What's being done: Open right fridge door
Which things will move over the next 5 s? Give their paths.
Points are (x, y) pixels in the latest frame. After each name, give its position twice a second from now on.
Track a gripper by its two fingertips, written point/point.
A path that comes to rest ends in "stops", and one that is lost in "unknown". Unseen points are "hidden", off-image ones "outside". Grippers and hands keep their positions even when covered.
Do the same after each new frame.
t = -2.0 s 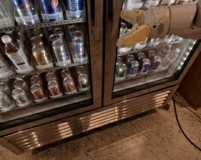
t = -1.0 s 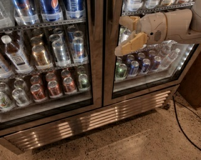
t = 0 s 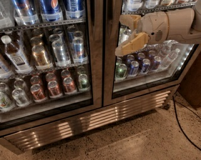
robot gripper with yellow fingers: (120, 19)/(117, 53) (120, 19)/(118, 54) (120, 18)/(120, 53) (120, 18)/(121, 52) (119, 18)/(121, 52) (118, 17)/(121, 52) (116, 17)/(121, 51) (116, 17)/(121, 51) (116, 18)/(121, 51) (114, 18)/(113, 44) (114, 18)/(110, 36)

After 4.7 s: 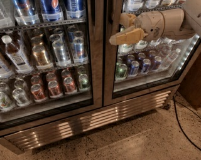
robot gripper with yellow fingers: (114, 18)/(111, 41) (113, 18)/(110, 34) (113, 18)/(111, 31) (113, 18)/(112, 29) (113, 18)/(113, 28) (113, 18)/(113, 27) (113, 16)/(114, 26) (112, 15)/(113, 25) (111, 15)/(110, 25) (111, 14)/(111, 25) (111, 14)/(112, 26)

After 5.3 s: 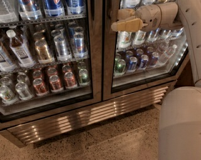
robot gripper with yellow fingers: (111, 14)/(112, 27) (111, 14)/(112, 24) (111, 14)/(112, 24) (111, 18)/(113, 23) (111, 18)/(112, 23) (111, 18)/(112, 22) (109, 18)/(110, 22) (107, 18)/(108, 22) (106, 18)/(106, 23) stops

